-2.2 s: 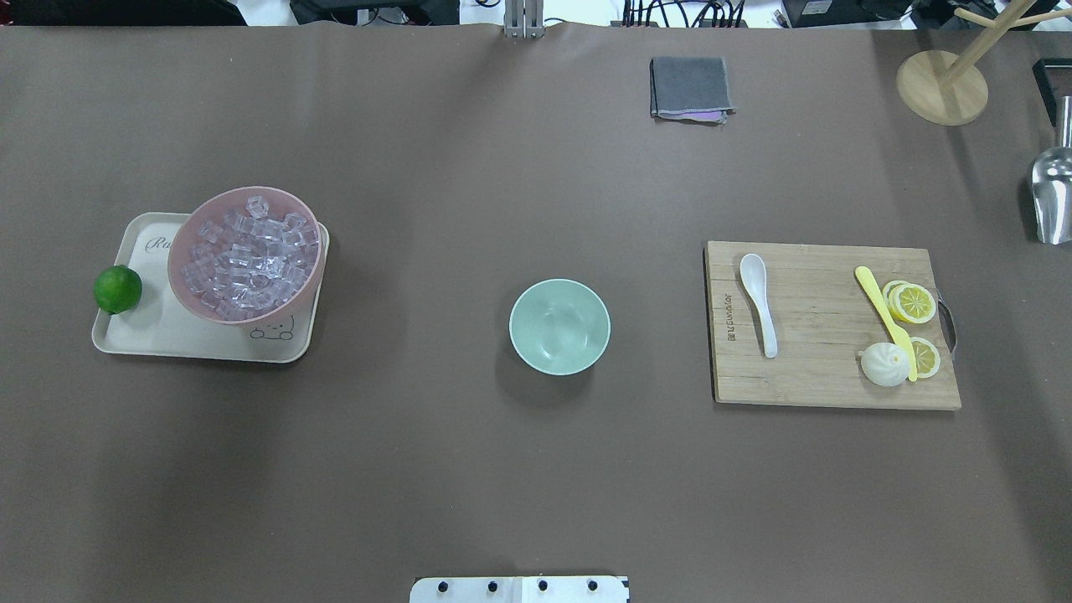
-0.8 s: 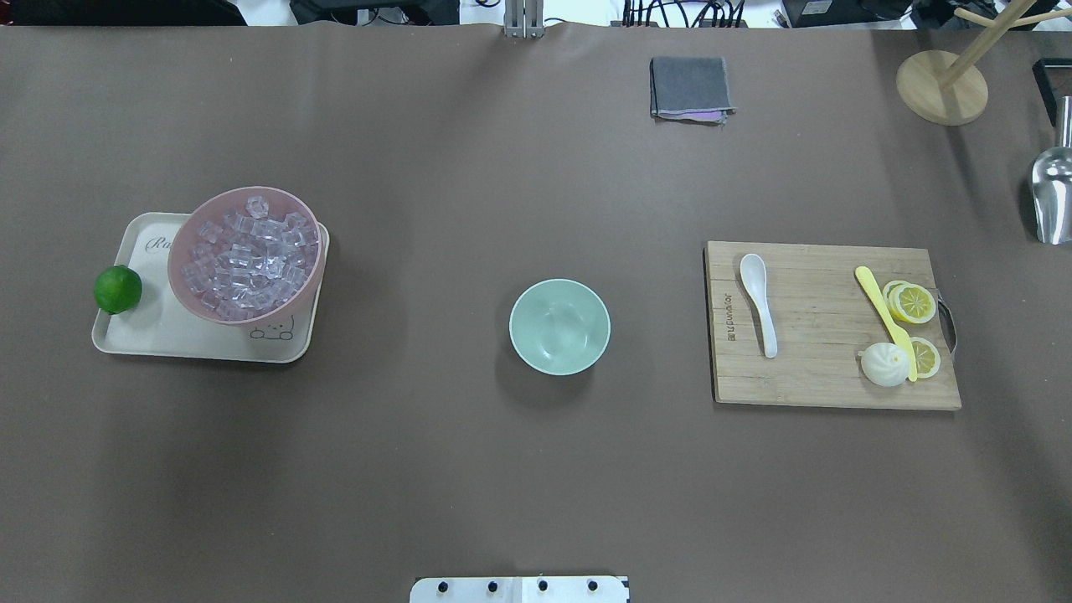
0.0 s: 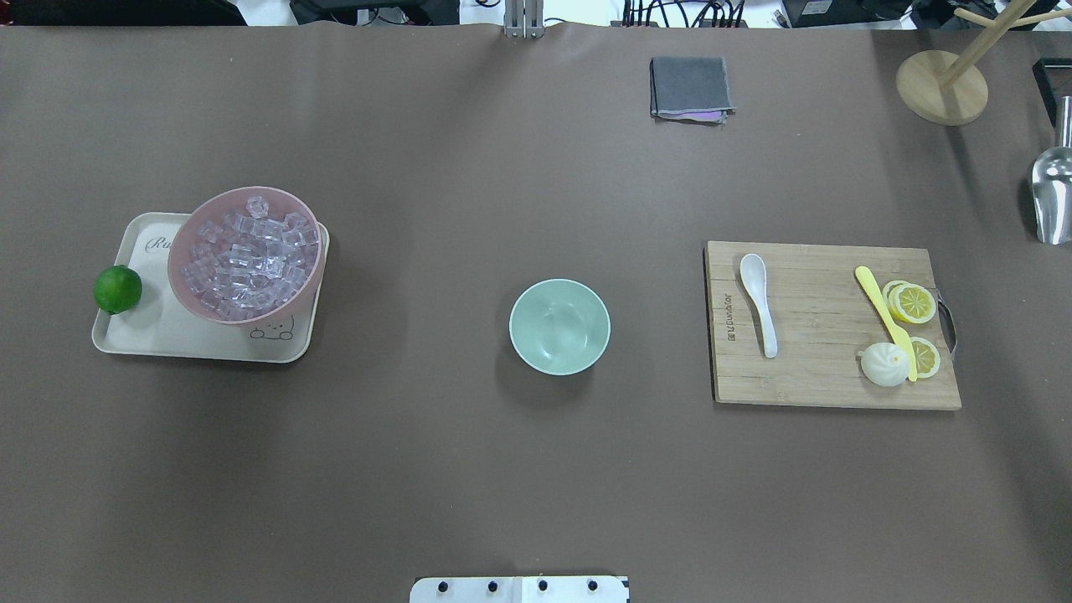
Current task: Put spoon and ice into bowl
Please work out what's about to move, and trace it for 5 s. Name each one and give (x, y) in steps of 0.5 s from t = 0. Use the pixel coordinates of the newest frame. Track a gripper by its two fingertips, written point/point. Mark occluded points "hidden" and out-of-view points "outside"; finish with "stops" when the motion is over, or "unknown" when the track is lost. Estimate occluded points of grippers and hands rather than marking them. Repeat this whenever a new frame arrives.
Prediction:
robot's left gripper: outside outside (45, 137)/(99, 156) (174, 172)/(230, 186) (224, 204)/(281, 218) (244, 222)/(291, 236) (250, 232)/(292, 245) (258, 232)/(299, 245) (257, 233)/(297, 246) (258, 233)/(297, 246) (271, 234)/(294, 242)
robot's right gripper: outside outside (989, 188)/(1063, 187) (891, 214)/(965, 217) (871, 223)/(945, 225) stops

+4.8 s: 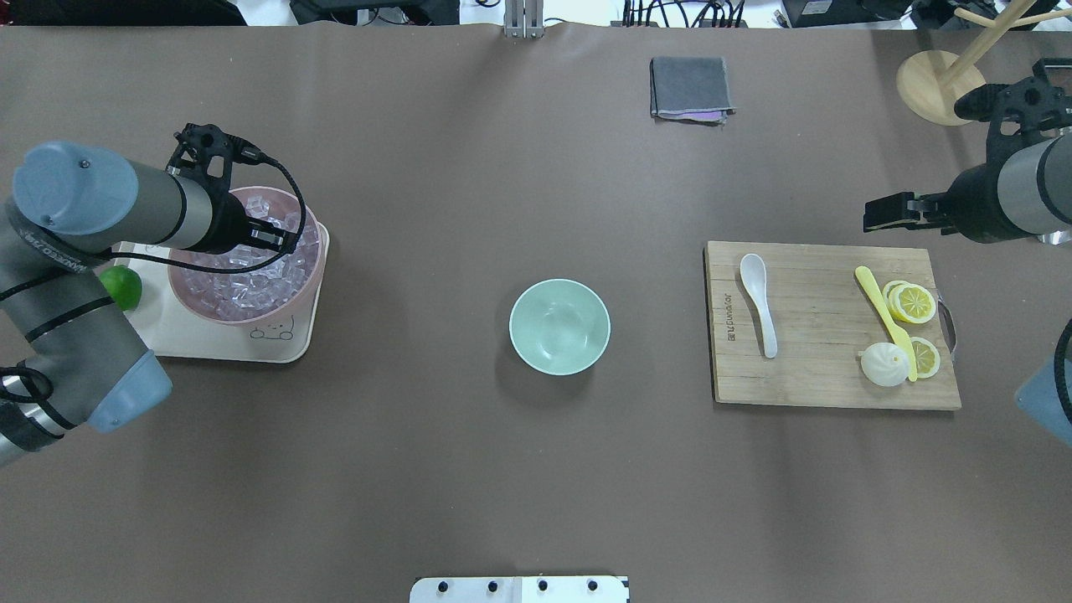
clear ice cube: (273, 231) (276, 225) (289, 212) (376, 234) (482, 264) hidden hidden hidden (544, 333) stops
robot's left gripper: (264, 233)/(297, 244) (276, 234)/(291, 238) (287, 223)/(302, 228) (373, 226)/(389, 226) (486, 277)/(502, 276) (523, 298)/(539, 297) (528, 322)/(546, 322) (520, 322)/(566, 322) (461, 267)/(523, 269) (271, 178)/(337, 190) outside/(34, 143)
robot's right gripper: (870, 224)/(943, 226) (870, 224)/(943, 226) (869, 224)/(943, 226) (868, 224)/(942, 226) (866, 225)/(940, 228) (866, 225)/(939, 227) (859, 223)/(932, 226) (854, 224)/(927, 227) (831, 230)/(903, 232) (785, 250)/(856, 254) (752, 279)/(821, 281)

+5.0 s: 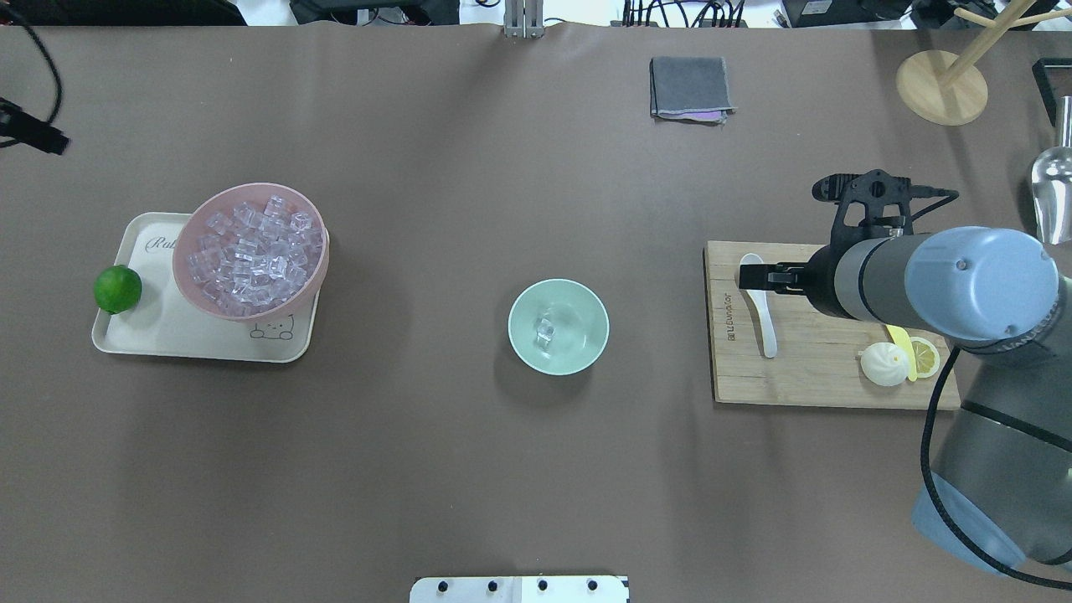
white spoon: (759, 298) (759, 298) (759, 298) (759, 298) (759, 298) (759, 298) (754, 297) (717, 286) (646, 280) (590, 292) (579, 315)
robot's left gripper: outside/(59, 146) outside outside stops
robot's right gripper: (754, 276)/(823, 279) (744, 299)/(813, 298) (744, 307)/(808, 304) (744, 312)/(793, 309) (747, 319)/(785, 318) (752, 322)/(779, 321) (753, 319)/(765, 319) (720, 313)/(732, 311) (660, 309)/(670, 303) (608, 319)/(618, 312) (583, 329)/(593, 322)

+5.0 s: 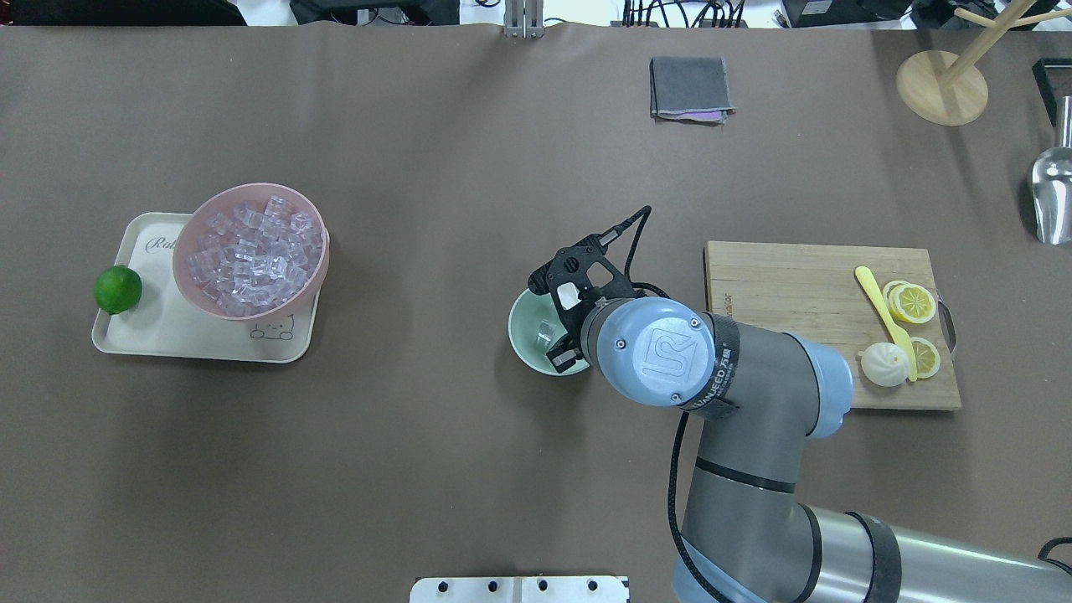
white spoon: (580, 313) (577, 330) stops
robot's right gripper: (584, 328)/(594, 321) (577, 336)/(589, 328) (553, 333)/(611, 305) (600, 258)/(663, 234) (712, 185)/(776, 163) (933, 157)/(995, 128) outside outside outside outside outside

